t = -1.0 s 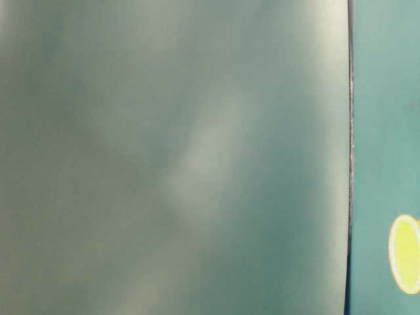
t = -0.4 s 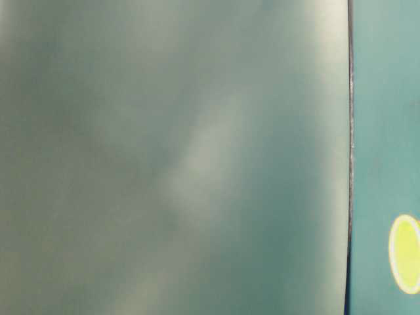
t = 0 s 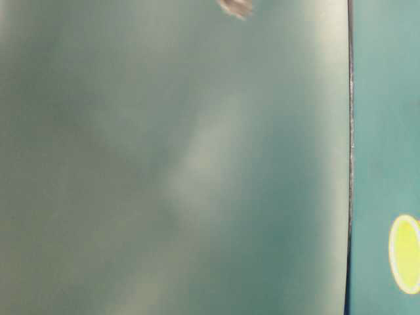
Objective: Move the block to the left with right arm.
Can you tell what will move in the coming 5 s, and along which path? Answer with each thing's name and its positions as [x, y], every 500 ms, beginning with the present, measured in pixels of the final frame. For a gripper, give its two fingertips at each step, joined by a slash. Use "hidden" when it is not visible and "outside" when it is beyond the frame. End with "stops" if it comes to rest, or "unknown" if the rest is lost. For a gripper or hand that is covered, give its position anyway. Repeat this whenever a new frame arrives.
black robot gripper: [239, 15]/[247, 11] [404, 24]/[419, 9] [408, 61]/[419, 47] [374, 76]/[387, 64] [340, 90]/[355, 82] [306, 105]/[323, 99] outside outside outside outside outside

